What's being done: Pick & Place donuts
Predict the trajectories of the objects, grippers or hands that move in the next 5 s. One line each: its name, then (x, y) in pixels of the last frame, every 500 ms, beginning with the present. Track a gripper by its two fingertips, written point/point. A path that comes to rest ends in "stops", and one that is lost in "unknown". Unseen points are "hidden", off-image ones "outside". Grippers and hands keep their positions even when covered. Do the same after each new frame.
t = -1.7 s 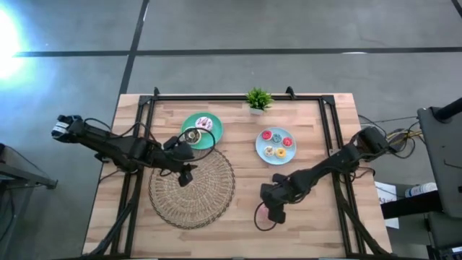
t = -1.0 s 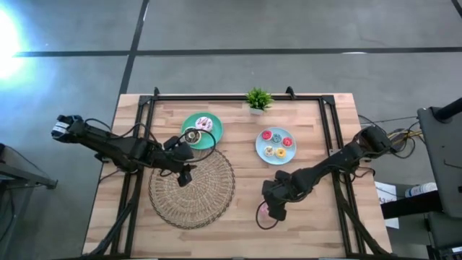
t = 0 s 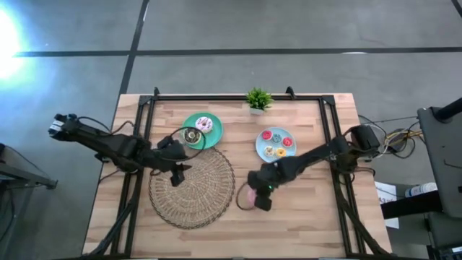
large pink frosted donut: (256, 196) (238, 173) (220, 151) (207, 133) stops
robot's left gripper: (189, 159)/(192, 166) (179, 155)/(183, 161) (180, 153)/(184, 158) (180, 153)/(184, 159) (177, 150)/(181, 156) (177, 149)/(181, 155) (195, 146)/(198, 152) (193, 135)/(196, 140) (179, 131)/(181, 136) (184, 142)/(185, 147) (182, 147)/(182, 151)
robot's right gripper: (258, 194)/(258, 193) (232, 145)/(232, 145) (206, 132)/(206, 131) (210, 132)/(210, 131) (212, 133)/(215, 127) (210, 129)/(213, 121) (229, 145)/(231, 137) (260, 137)/(264, 131) (283, 139)/(286, 134) (289, 143)/(288, 138) (293, 144)/(292, 139)

